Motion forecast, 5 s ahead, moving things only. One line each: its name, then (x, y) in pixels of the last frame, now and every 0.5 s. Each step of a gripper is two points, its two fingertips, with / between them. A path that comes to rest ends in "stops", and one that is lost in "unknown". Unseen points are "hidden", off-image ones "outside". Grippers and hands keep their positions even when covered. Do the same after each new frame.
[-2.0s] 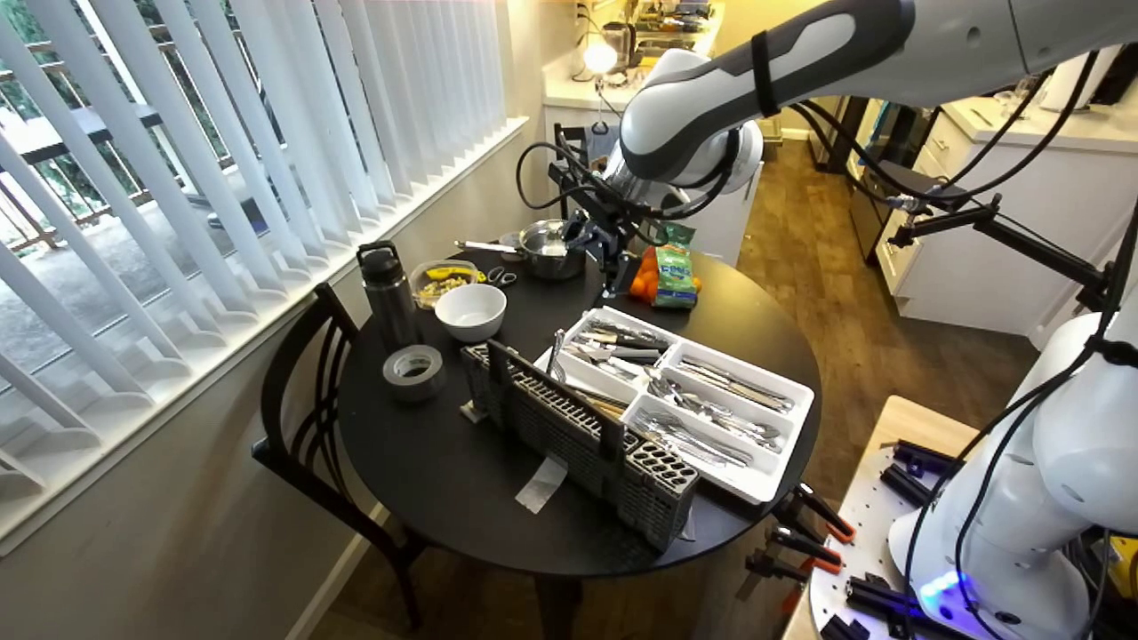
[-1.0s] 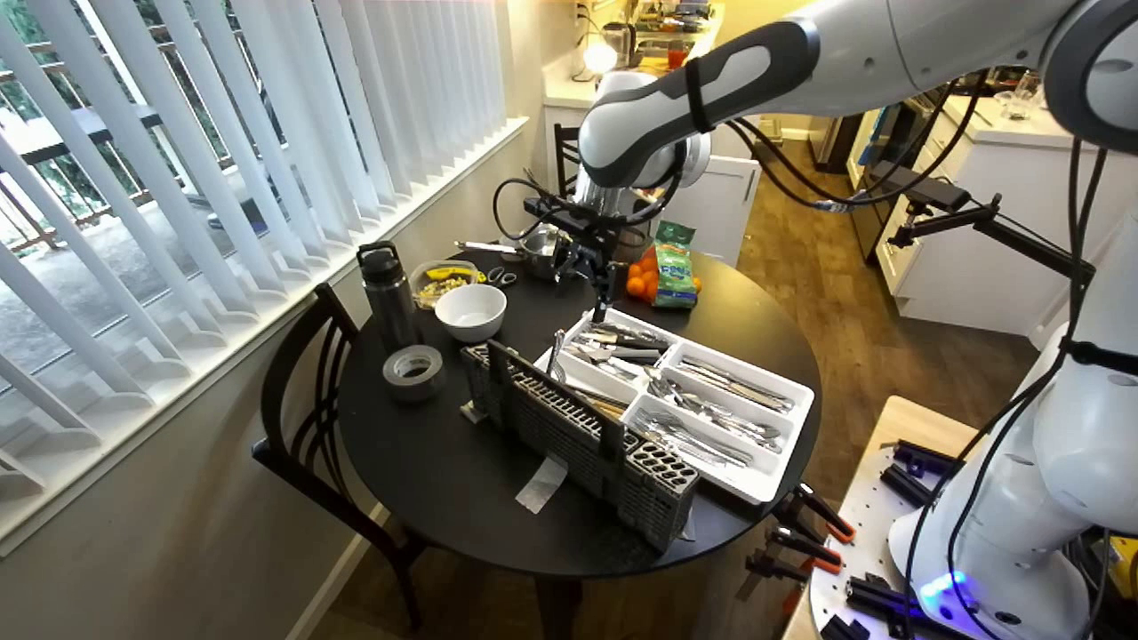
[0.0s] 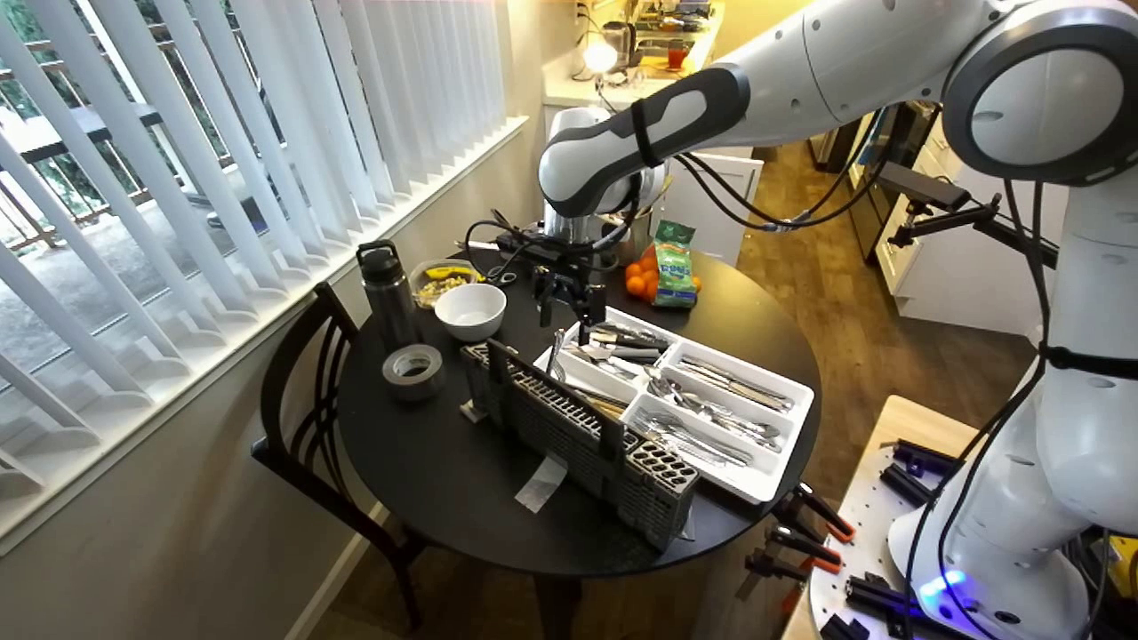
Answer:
silver table knife: (549, 377) (549, 377) (549, 377) (547, 372) (545, 366) (545, 360) (545, 342) (544, 309) (552, 274) (596, 258) (644, 281)
gripper: (583, 344)/(549, 327) (576, 347)/(546, 332) (567, 349)/(554, 343) (558, 343)/(554, 341) (552, 332)/(549, 331) (556, 324)/(553, 322) (557, 307)/(553, 305) (558, 269)/(554, 267) (567, 229)/(563, 227) (606, 216)/(602, 213) (645, 252)/(642, 250)

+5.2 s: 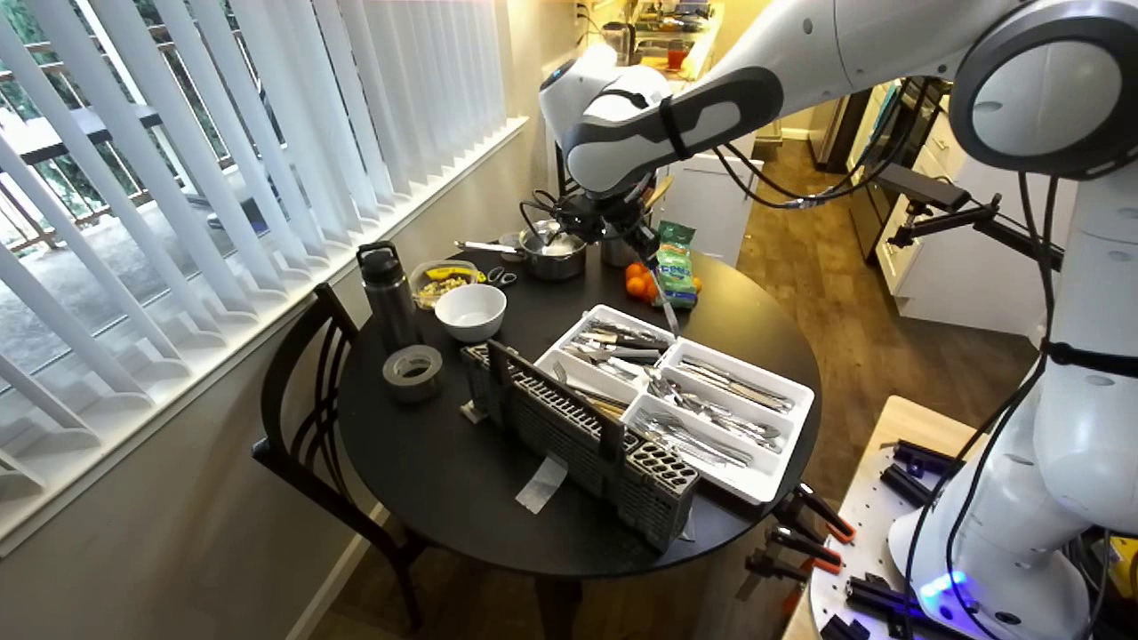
silver table knife: (662, 297) (665, 303) (661, 310) (656, 328) (681, 321) (706, 329) (735, 344) (763, 348) stops
gripper: (654, 264)/(652, 263) (651, 266)/(648, 265) (644, 273)/(642, 272) (647, 295)/(645, 293) (669, 280)/(667, 278) (689, 294)/(686, 293) (715, 306)/(713, 305) (734, 303)/(732, 302) (739, 300)/(737, 299) (737, 298)/(736, 298) (733, 311)/(732, 311)

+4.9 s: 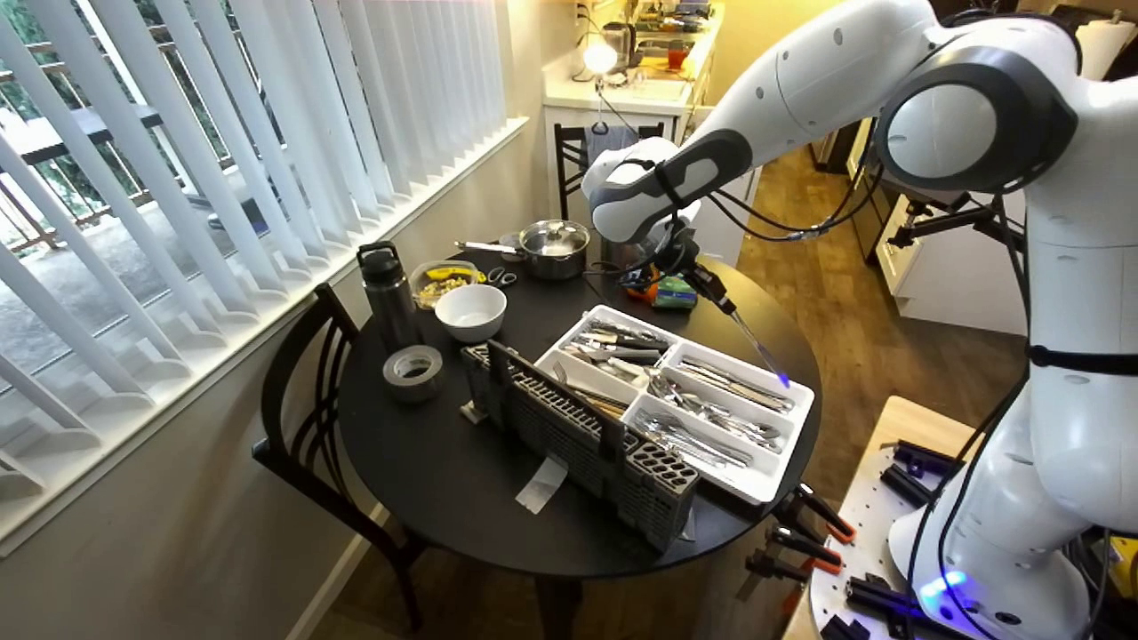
silver table knife: (759, 347) (762, 352) (753, 362) (739, 375) stops
gripper: (733, 310)/(731, 309) (735, 316)/(734, 315) (738, 321)/(736, 321) (741, 323)/(731, 319) (730, 313)/(711, 305) (715, 292)/(685, 278) (714, 307)/(673, 284) (674, 307)/(627, 284) (660, 330)/(608, 317) (657, 335)/(603, 337) (639, 336)/(588, 340)

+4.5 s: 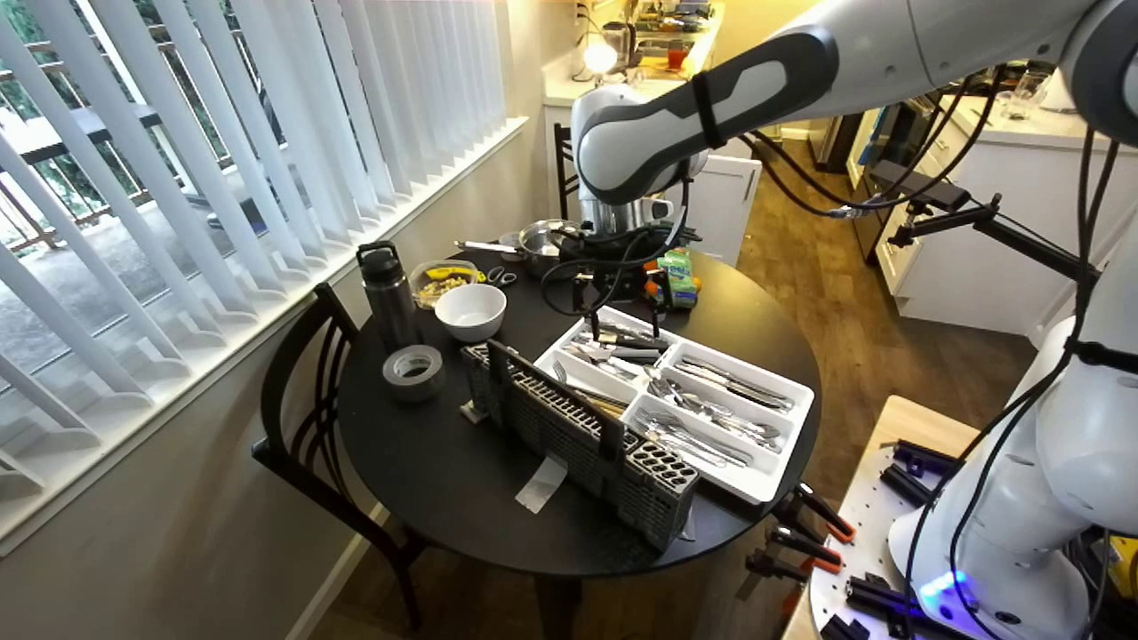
gripper: (655, 335)/(601, 337) (639, 336)/(588, 340) (626, 335)/(576, 338) (610, 344)/(560, 351) (599, 348)/(550, 355) (596, 354)/(547, 362) (598, 362)/(553, 372) (592, 370)/(569, 376) (576, 370)/(574, 371) (575, 370)/(573, 371) (565, 367)/(563, 368)

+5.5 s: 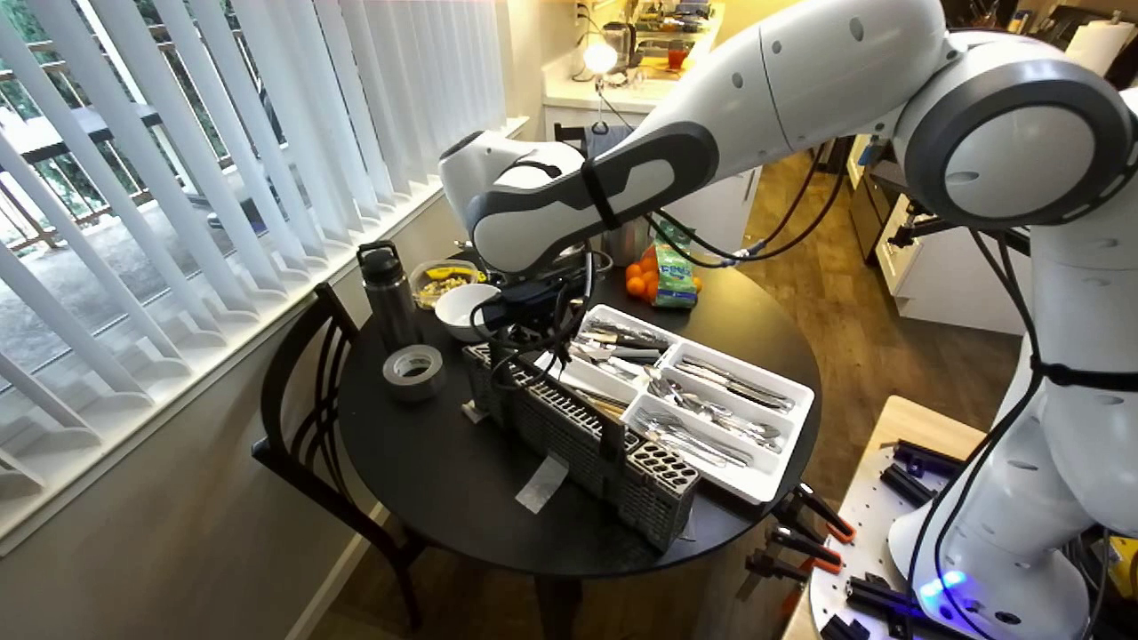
silver fork: (555, 389) (562, 373) (564, 368) (558, 372) (563, 368) (587, 359) (621, 351) (650, 356) (675, 377) (695, 395) (688, 405)
gripper: (568, 358)/(566, 359) (574, 339)/(573, 340) (577, 338)/(575, 338) (572, 346)/(570, 345) (576, 341)/(574, 340) (592, 328)/(590, 328) (615, 321)/(613, 321) (657, 315)/(655, 315) (683, 346)/(682, 346) (683, 364)/(682, 364) (679, 378)/(678, 379)

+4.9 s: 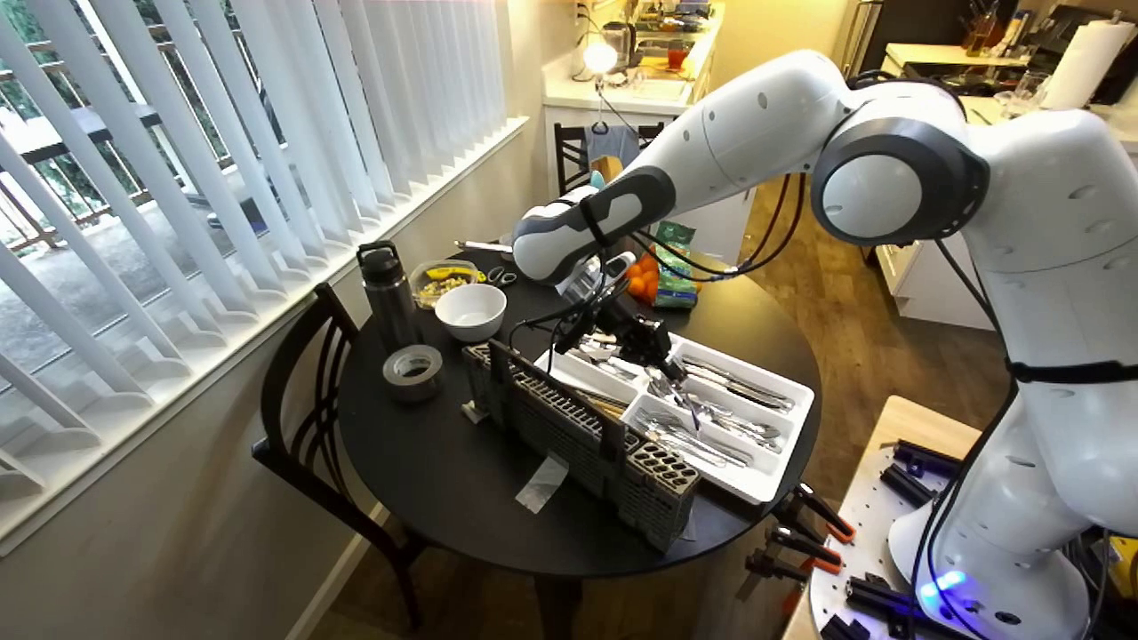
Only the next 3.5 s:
silver fork: (688, 404) (686, 409) (688, 424) (690, 437) stops
gripper: (679, 375)/(678, 375) (678, 383)/(677, 383) (680, 384)/(675, 387) (685, 378)/(667, 388) (677, 370)/(651, 382) (658, 339)/(622, 344) (697, 292)/(646, 296) (727, 263)/(666, 263)

